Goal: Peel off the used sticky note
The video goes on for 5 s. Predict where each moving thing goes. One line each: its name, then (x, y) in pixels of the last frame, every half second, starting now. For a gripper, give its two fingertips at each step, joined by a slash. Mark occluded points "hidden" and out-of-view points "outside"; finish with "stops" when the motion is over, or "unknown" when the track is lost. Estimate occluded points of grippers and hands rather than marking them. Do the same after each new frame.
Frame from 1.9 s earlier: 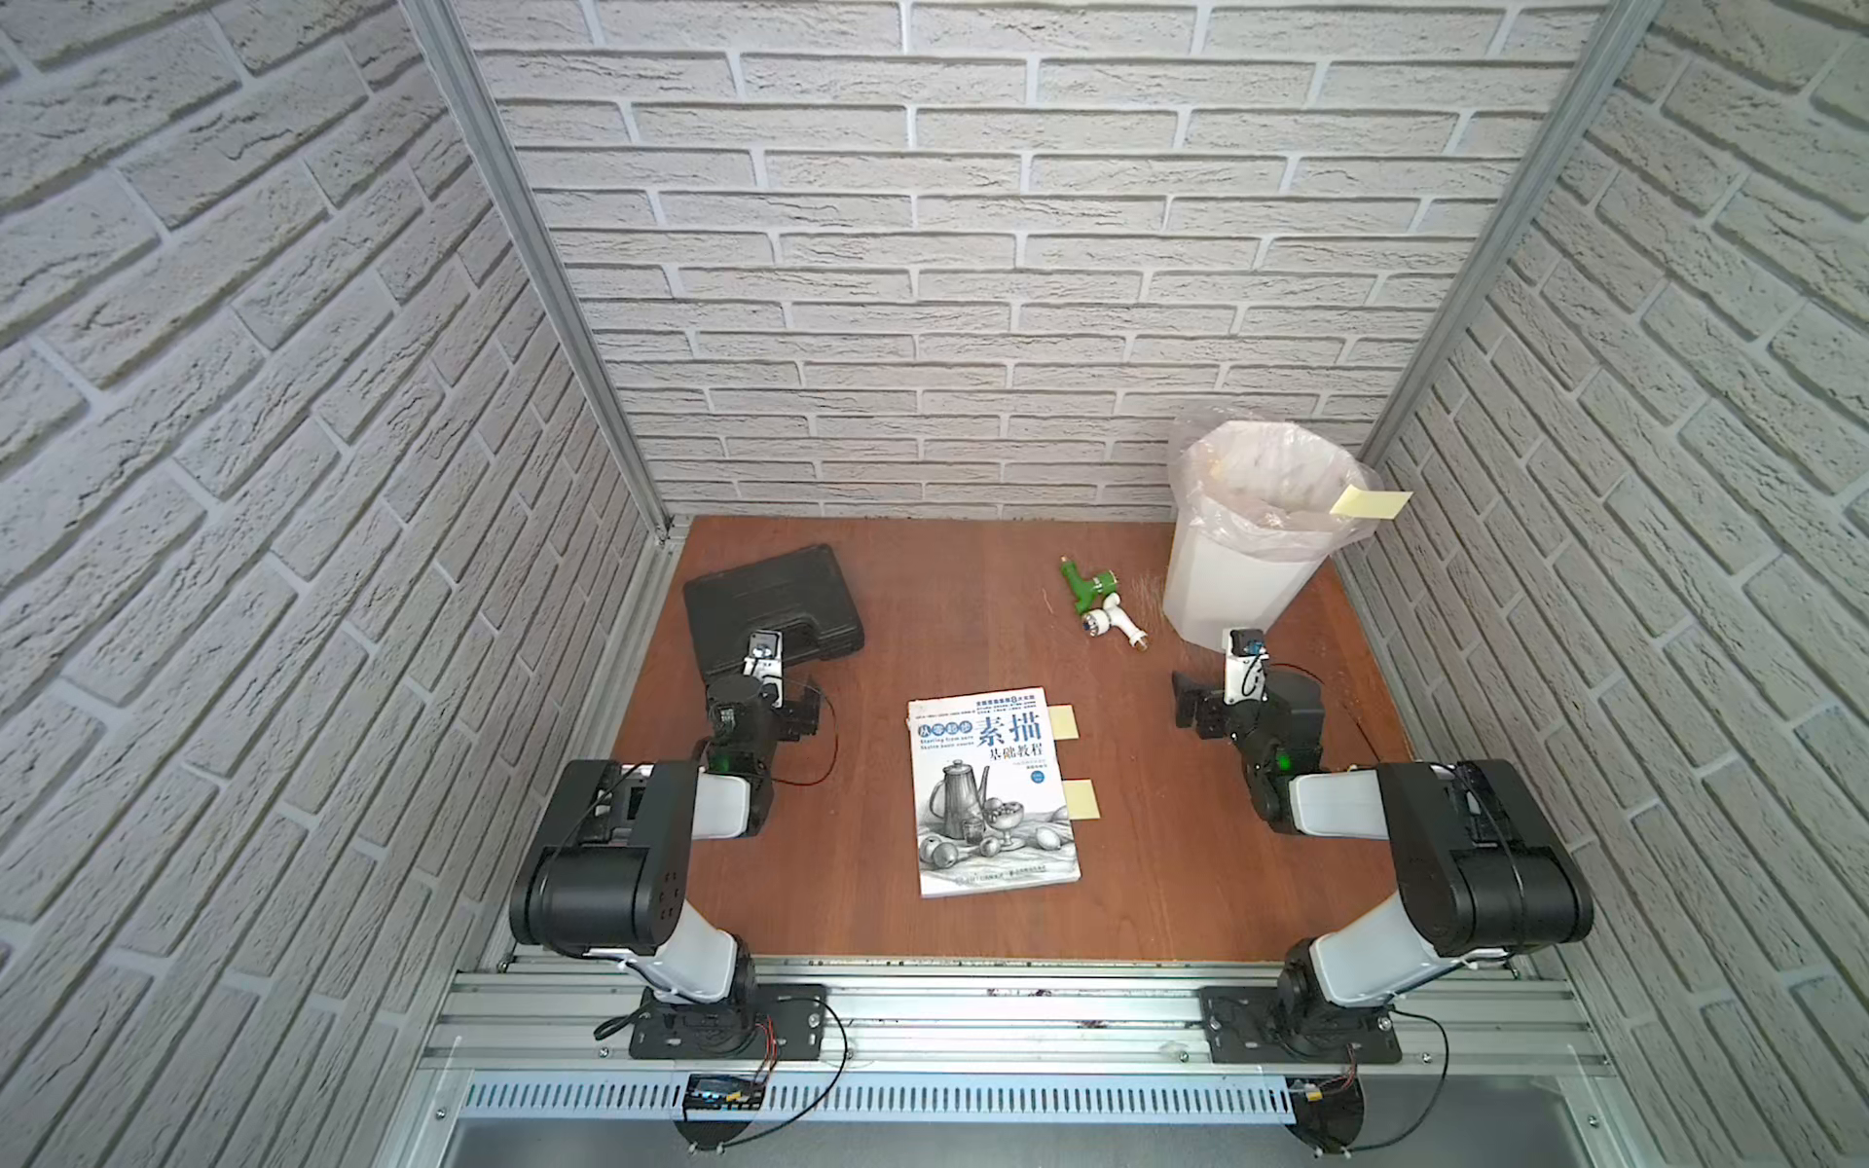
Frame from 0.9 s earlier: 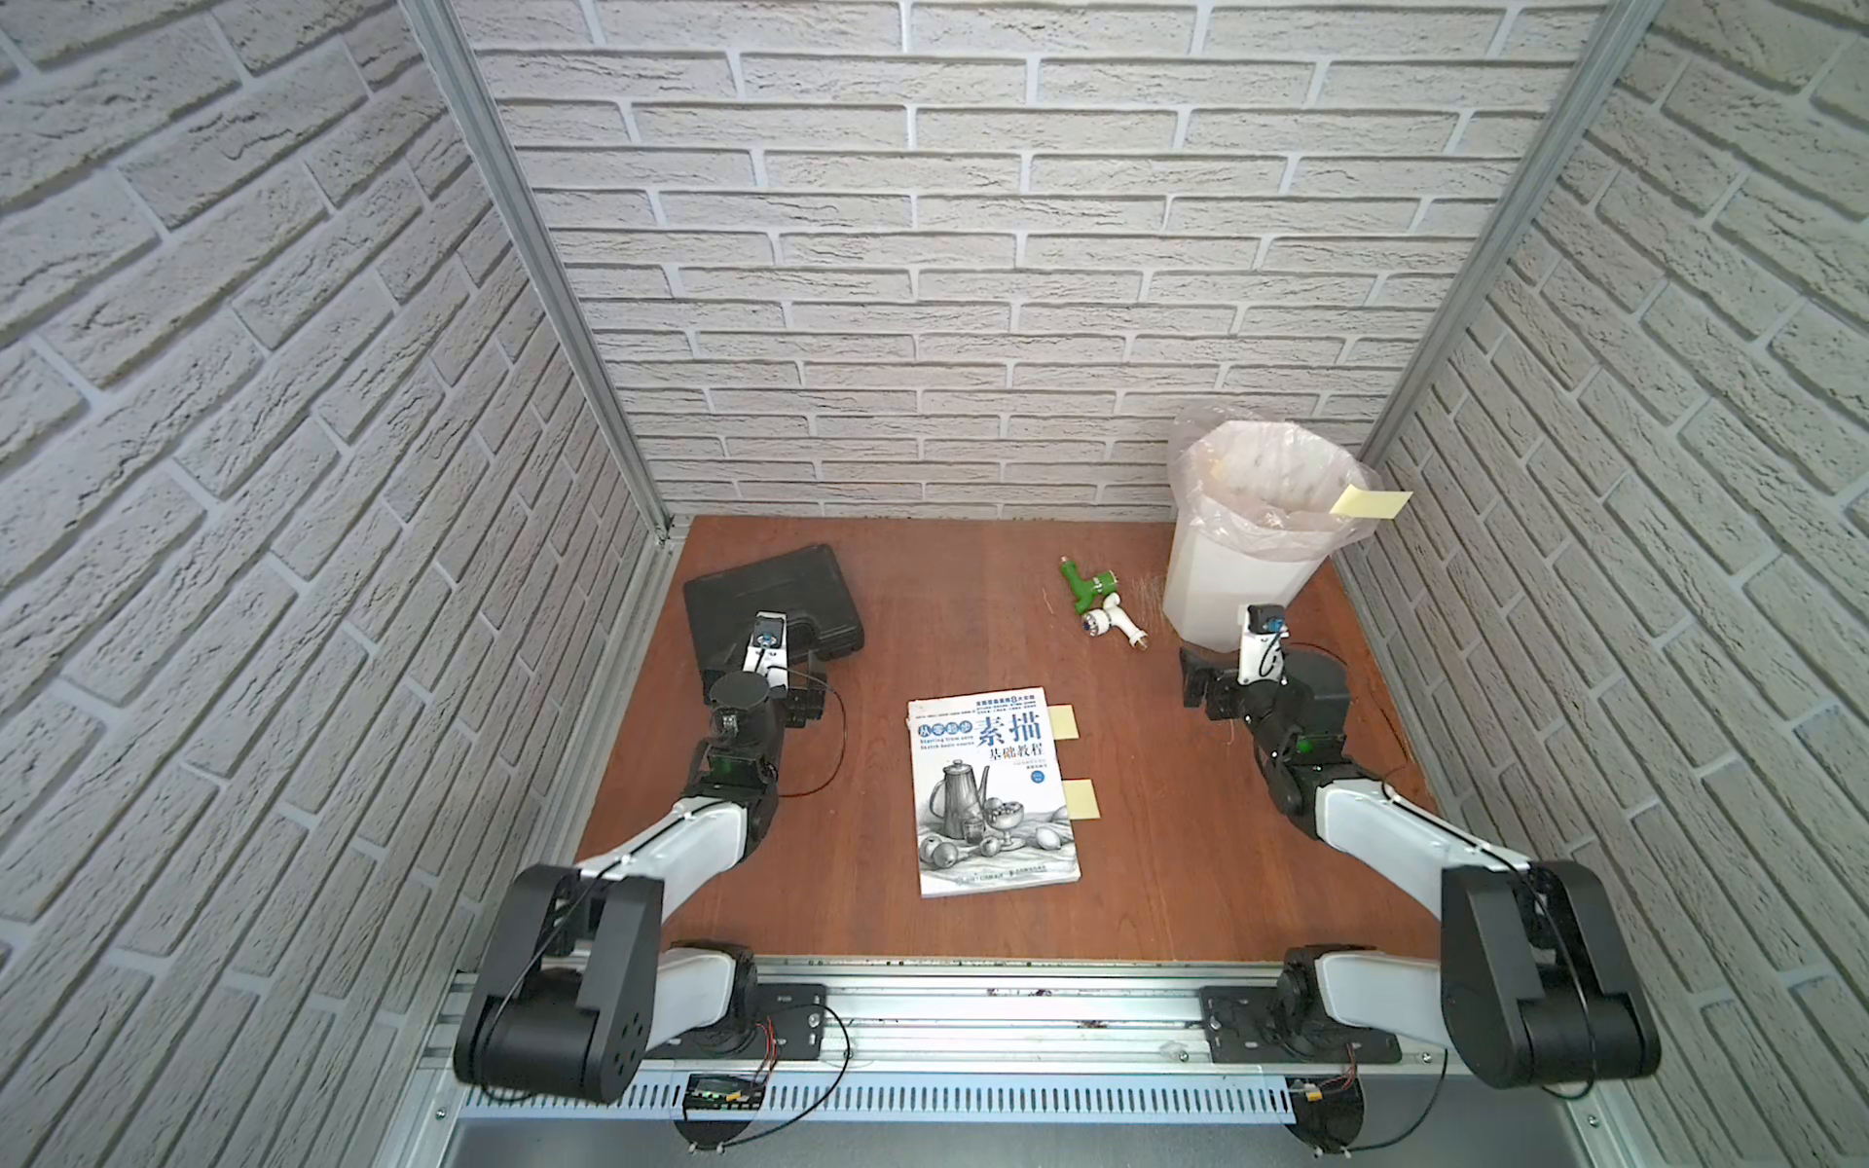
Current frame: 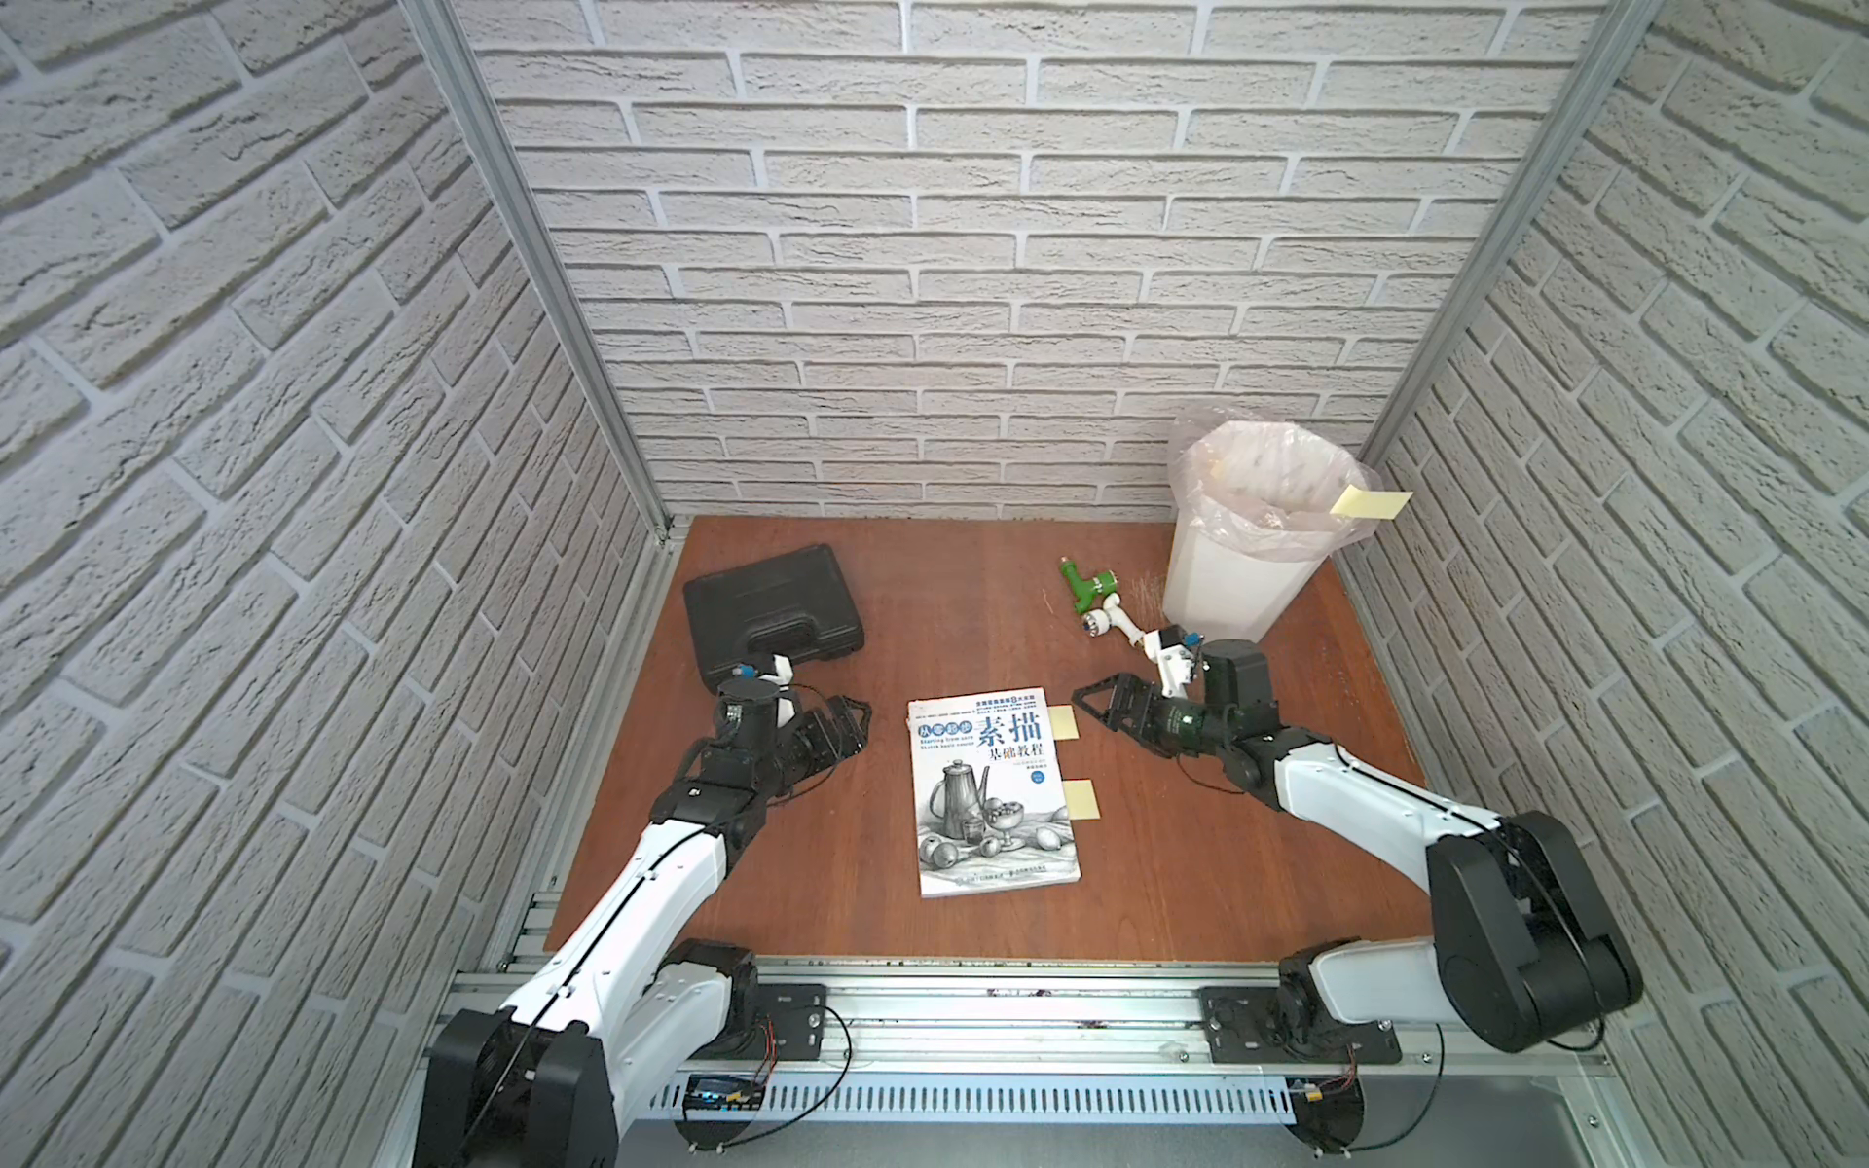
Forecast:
sketching book: (990, 791) (990, 791) (990, 791) (990, 791) (990, 791) (990, 788) (987, 785) (987, 788) (958, 791) (929, 803) (931, 800)
robot's left gripper: (814, 738)/(869, 710) (856, 775)/(915, 757) (866, 796)/(924, 780) (883, 784)/(940, 772) (888, 781)/(943, 769) (890, 779)/(945, 768) (866, 785)/(922, 771) (855, 776)/(907, 762) (792, 759)/(854, 744) (805, 766)/(864, 760) (858, 785)/(907, 779)
robot's right gripper: (1074, 697)/(1110, 719) (1011, 696)/(1050, 713) (1004, 704)/(1045, 722) (1010, 711)/(1056, 726) (1003, 713)/(1048, 727) (990, 707)/(1036, 718) (957, 715)/(1001, 726) (907, 717)/(953, 728) (850, 714)/(891, 733) (811, 710)/(851, 734) (811, 692)/(846, 716)

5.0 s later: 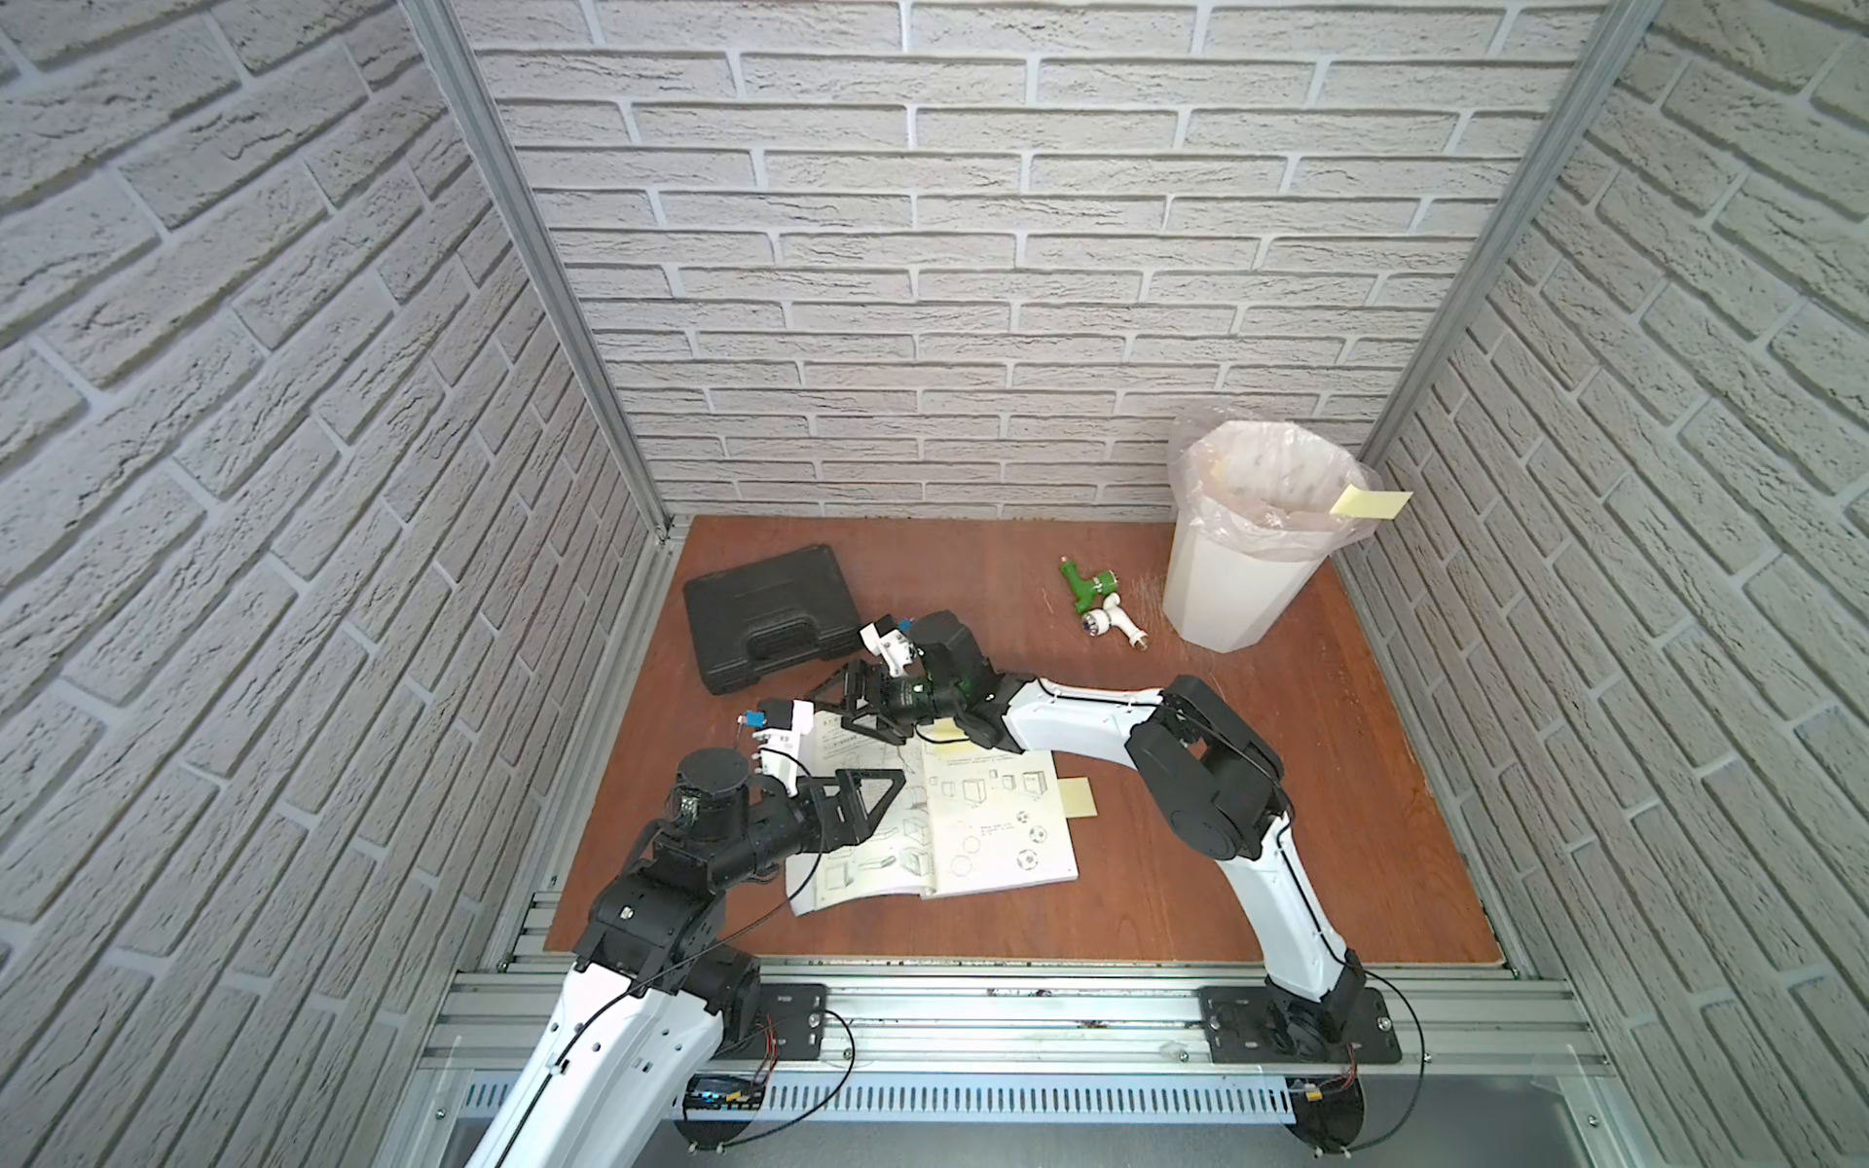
robot's left gripper: (855, 784)/(903, 778) (897, 777)/(950, 774) (926, 762)/(983, 755) (908, 762)/(956, 750) (909, 774)/(940, 766) stops
robot's right gripper: (809, 695)/(844, 719) (875, 647)/(907, 673) (956, 666)/(990, 687) (971, 694)/(1006, 712) (970, 720)/(1004, 737) (956, 726)/(988, 741) (948, 726)/(983, 740) (959, 731)/(1000, 741) (962, 733)/(1007, 741) (948, 735)/(993, 741) (932, 728)/(974, 738)

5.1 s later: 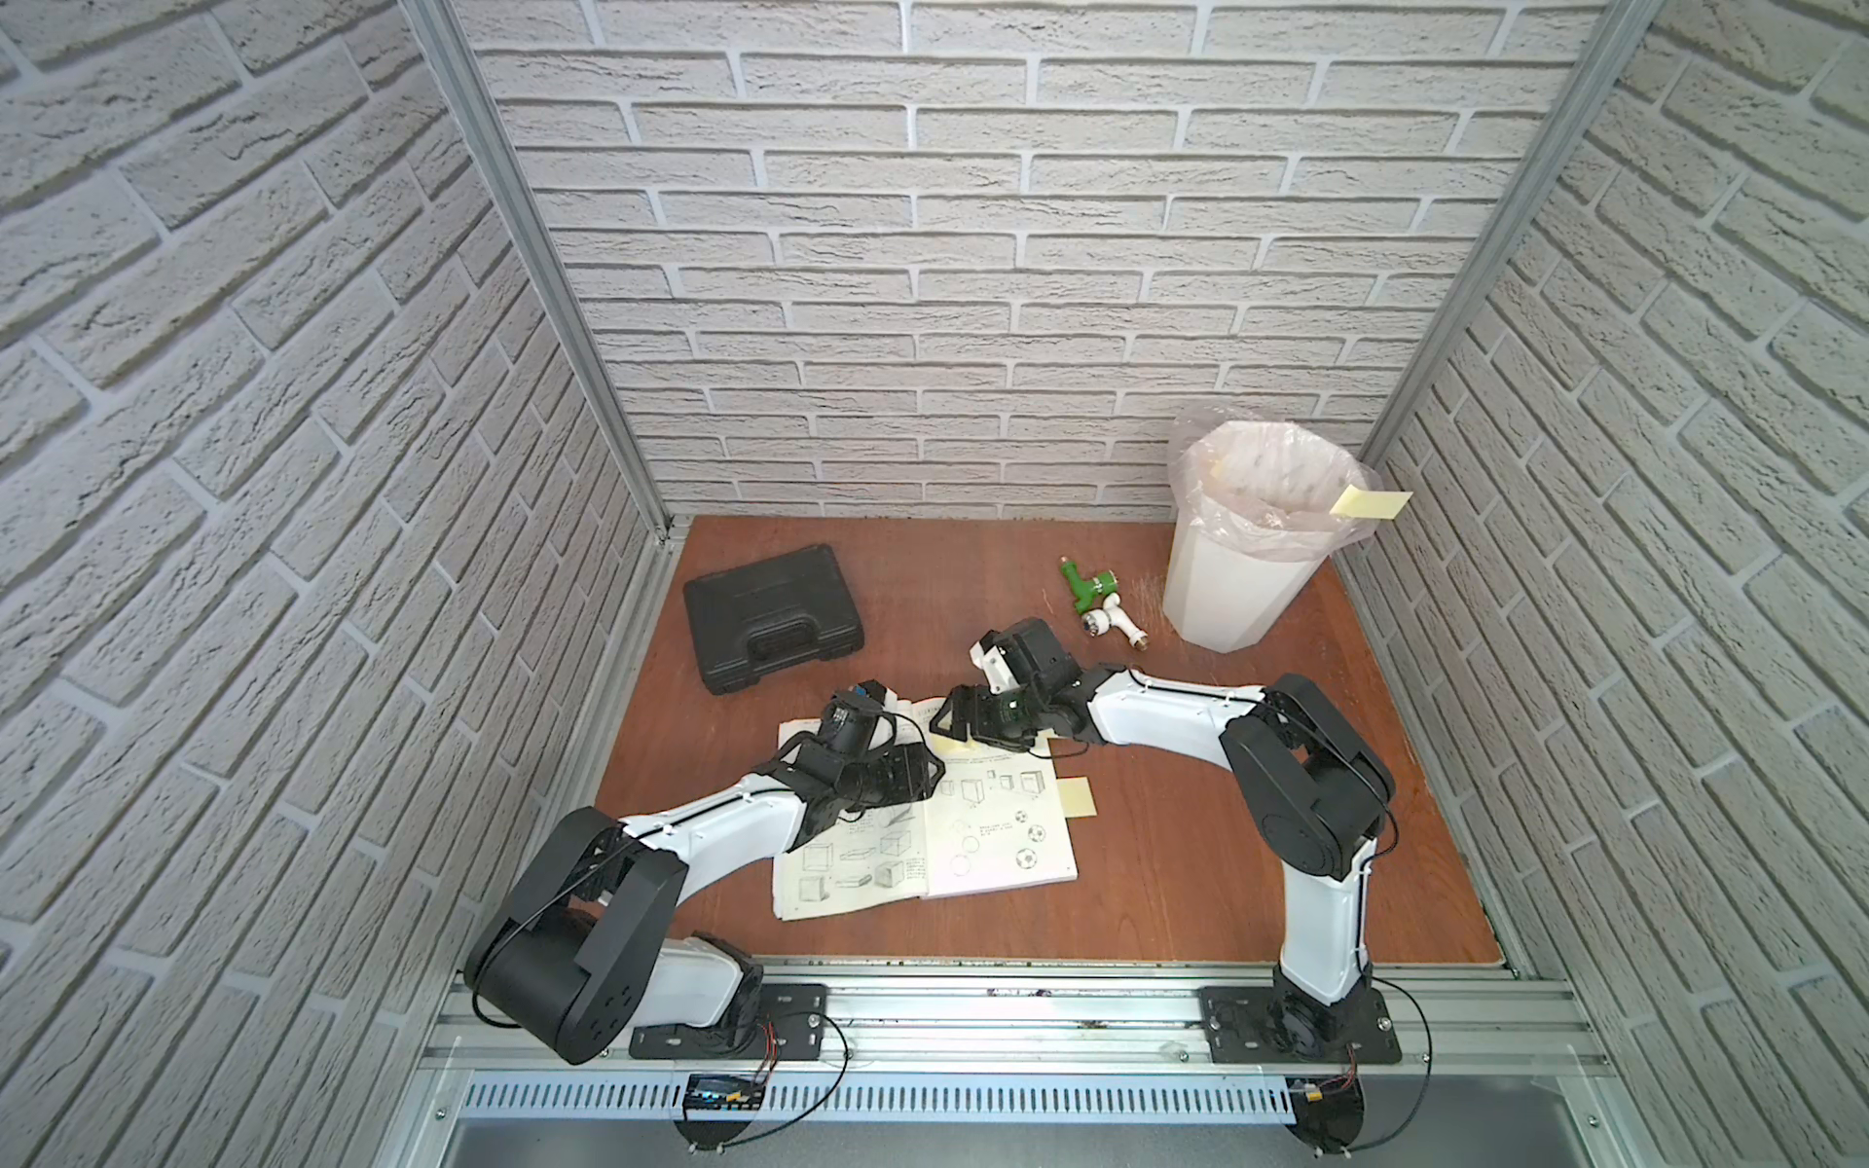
yellow sticky note: (955, 739) (952, 739) (947, 734) (942, 729) (938, 727) (934, 719) (949, 697) (1013, 628) (1075, 534) (1168, 461) (1248, 444)
robot's right gripper: (931, 728)/(972, 737) (932, 734)/(964, 740) (939, 739)/(957, 742) (945, 746)/(948, 746) (937, 744)/(939, 745) (936, 732)/(938, 732) (954, 710)/(956, 711) (1015, 637)/(1017, 637) (1085, 547)/(1087, 547) (1218, 459)/(1220, 460) (1267, 458)/(1268, 460)

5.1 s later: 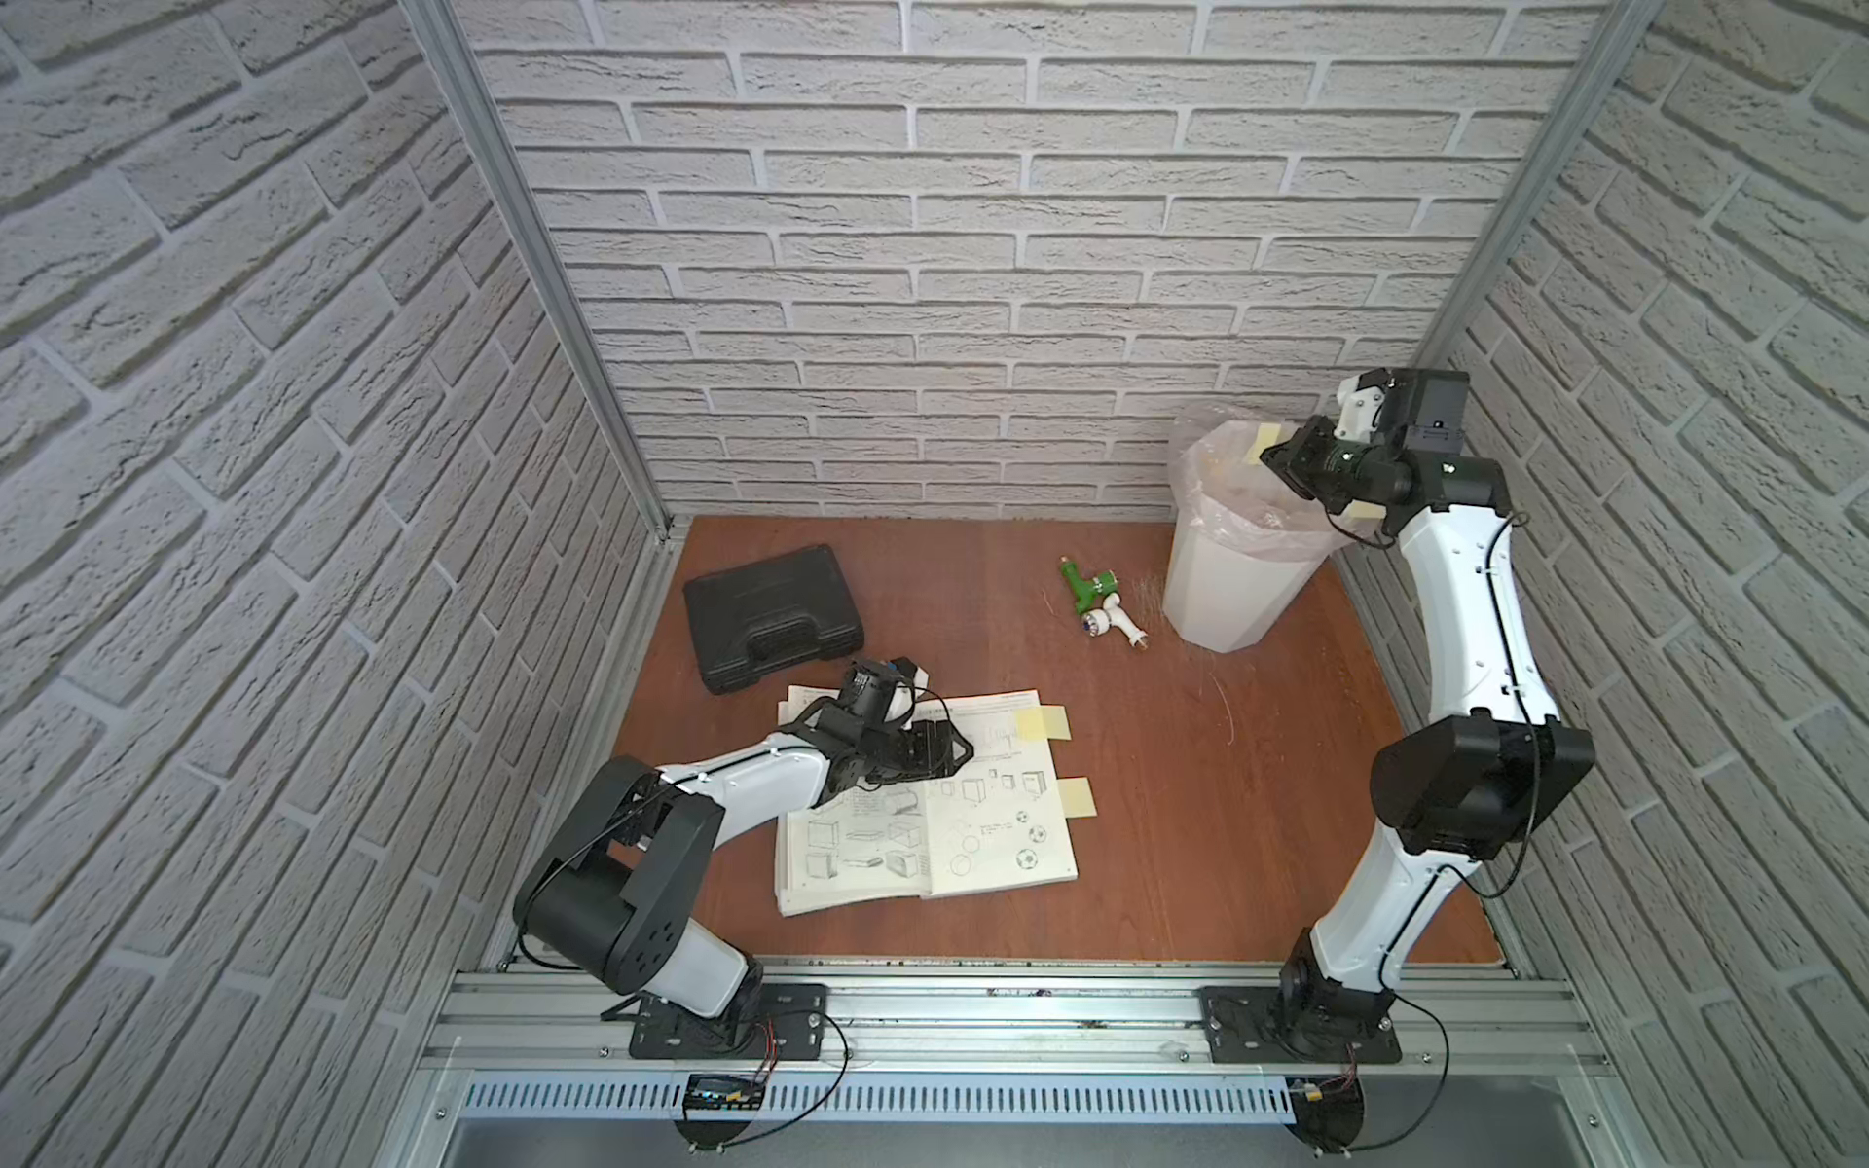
robot's left gripper: (930, 759)/(973, 753) (930, 760)/(973, 754) (931, 763)/(975, 757) (949, 759)/(993, 756) (974, 748)/(1019, 746) (991, 745)/(1035, 745) stops
robot's right gripper: (1268, 455)/(1270, 457) (1264, 461)/(1283, 477) (1253, 463)/(1283, 486) (1145, 538)/(1176, 552) (1086, 667)/(1114, 680) (1071, 719)/(1096, 734) (1058, 719)/(1079, 736) (1052, 717)/(1068, 733) (1052, 728)/(1059, 737) (1049, 718)/(1050, 720) (1045, 706)/(1046, 708)

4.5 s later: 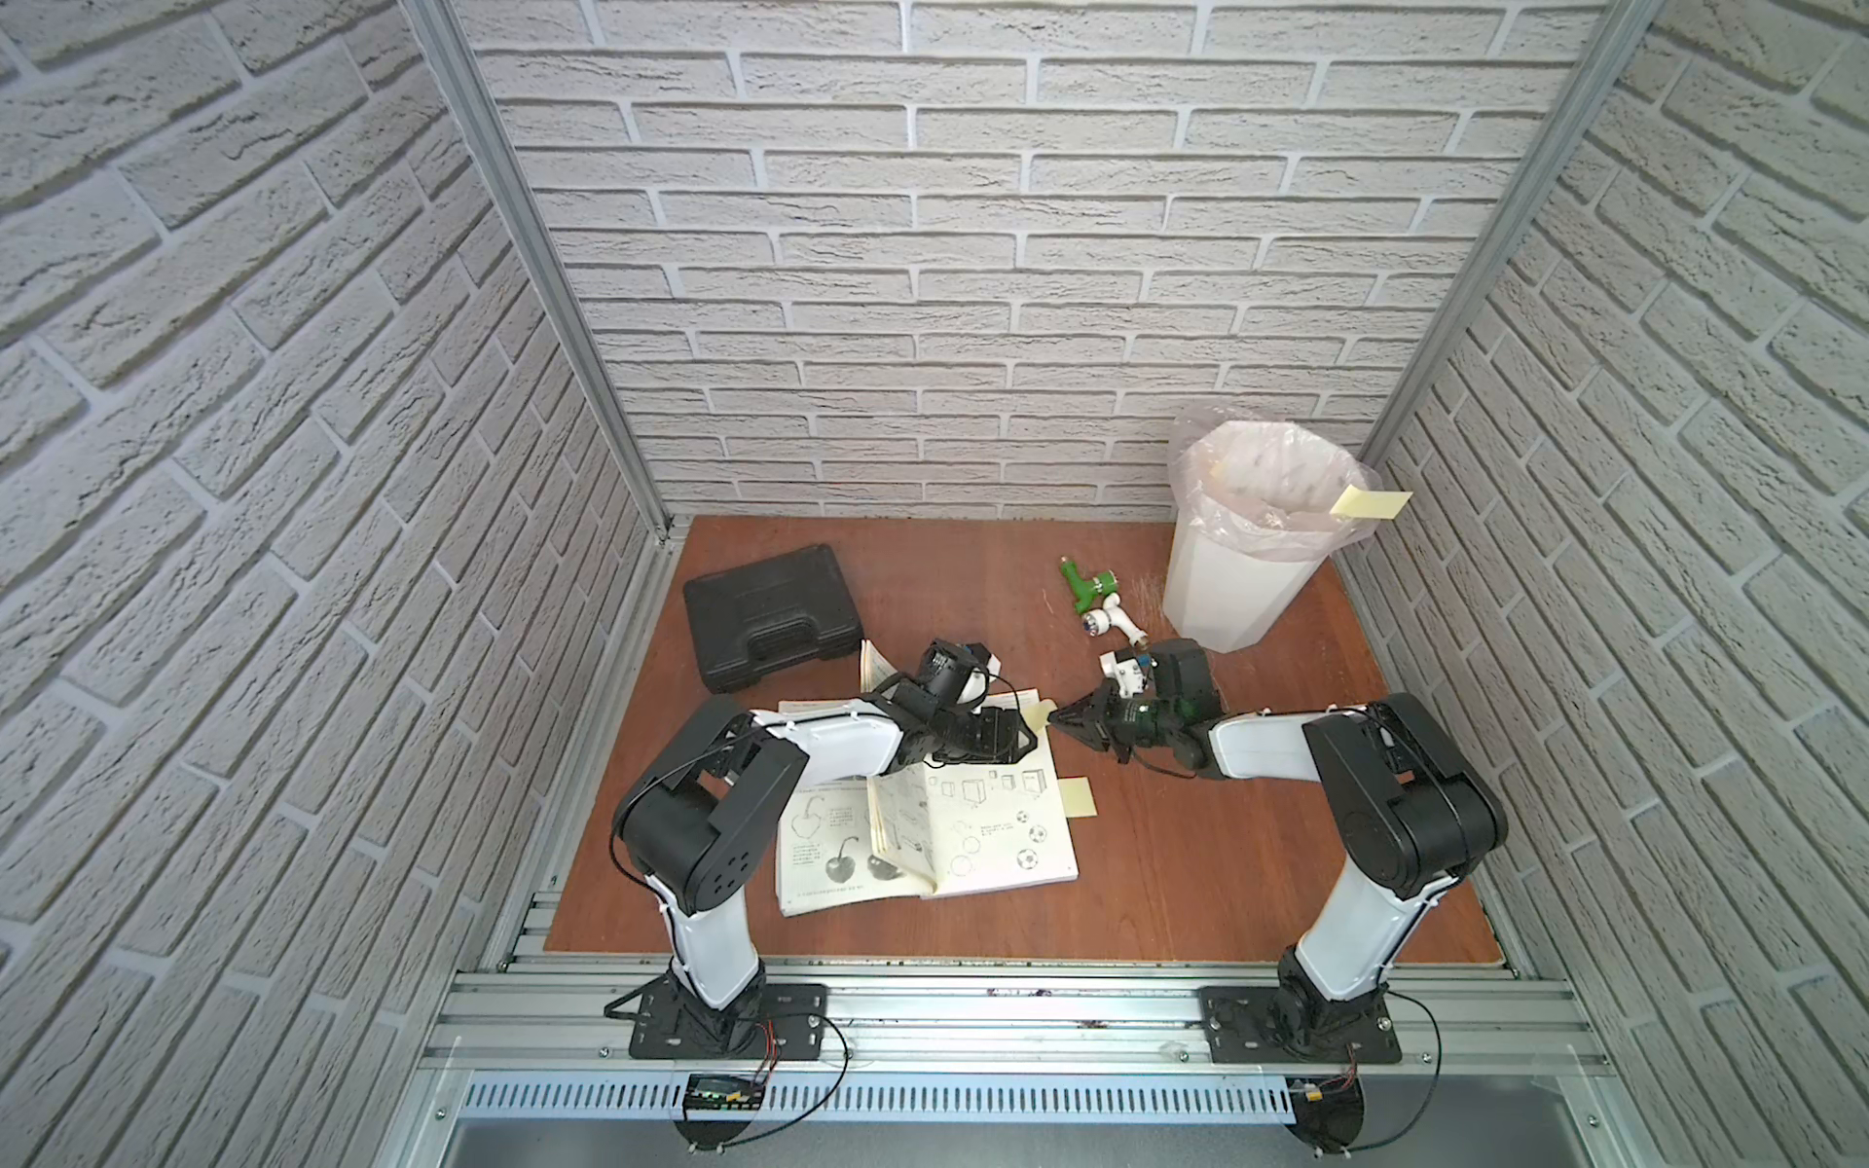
yellow sticky note: (1037, 715) (1034, 699) (1031, 683) (1078, 596) (1193, 465) (1270, 456) (1250, 492) stops
robot's left gripper: (995, 746)/(1038, 746) (994, 746)/(1036, 746) (994, 746)/(1035, 745) (991, 751)/(1031, 750) (980, 761)/(1021, 758) (976, 758)/(1017, 756) (970, 755)/(1011, 754) (960, 757)/(1002, 756) (937, 770)/(981, 768) (908, 796)/(955, 792) (894, 807)/(942, 801)
robot's right gripper: (1049, 718)/(1050, 720) (1045, 706)/(1046, 708) (1049, 686)/(1050, 688) (1082, 610)/(1084, 611) (1231, 458)/(1233, 460) (1288, 456)/(1291, 460) (1279, 445)/(1309, 473) (1255, 470)/(1289, 497) (1139, 632)/(1173, 649) (1070, 736)/(1105, 745) (1028, 776)/(1065, 783)

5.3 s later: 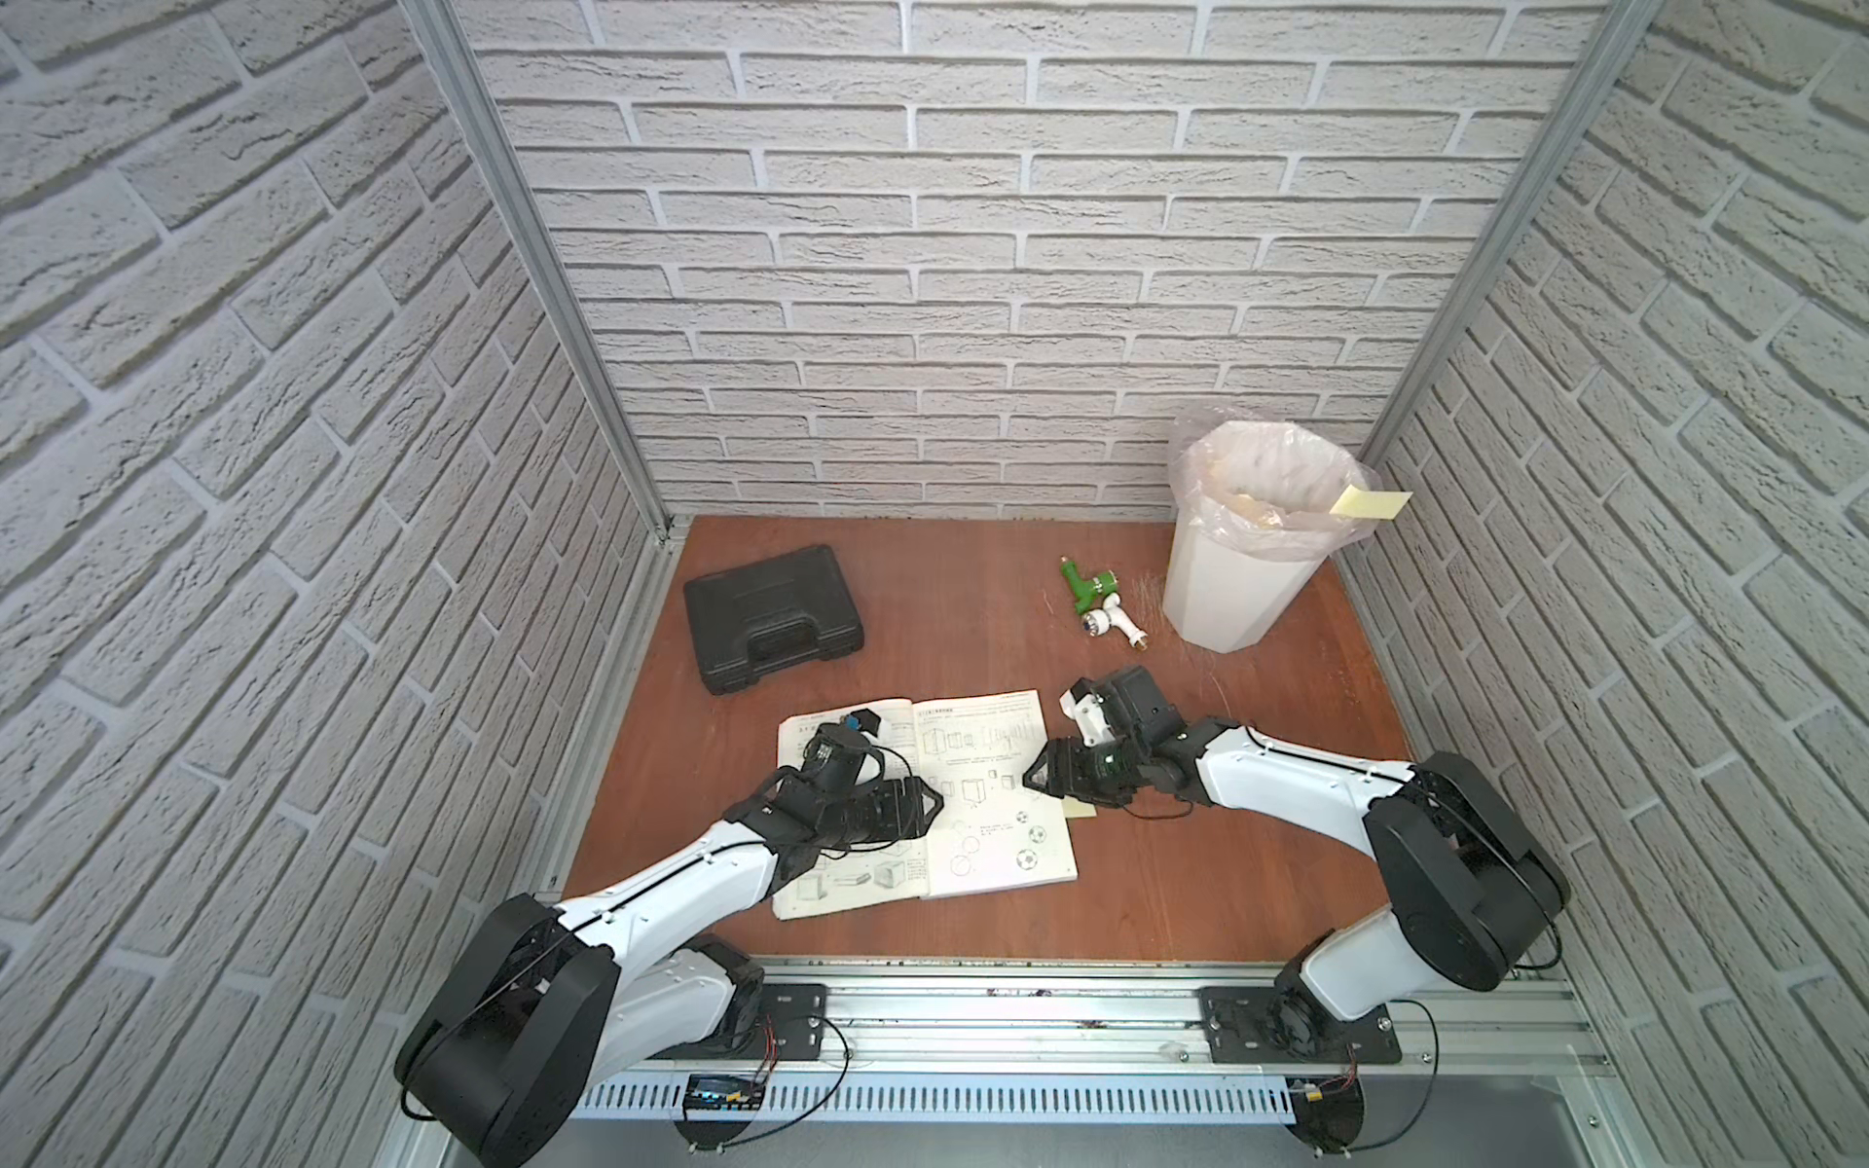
robot's left gripper: (893, 809)/(941, 803) (893, 809)/(941, 804) (893, 809)/(942, 804) (895, 811)/(942, 804) (895, 811)/(942, 805) (891, 806)/(939, 800) (835, 792)/(883, 779) (796, 791)/(847, 781) (828, 786)/(874, 786) (876, 795)/(922, 802) (910, 809)/(960, 816)
robot's right gripper: (1024, 782)/(1059, 790) (1014, 781)/(1049, 789) (1021, 783)/(1057, 790) (1023, 784)/(1059, 790) (1012, 784)/(1044, 794) (988, 785)/(1016, 796) (924, 787)/(949, 792) (846, 781)/(876, 785) (825, 782)/(852, 787) (830, 744)/(849, 751) (831, 735)/(843, 743)

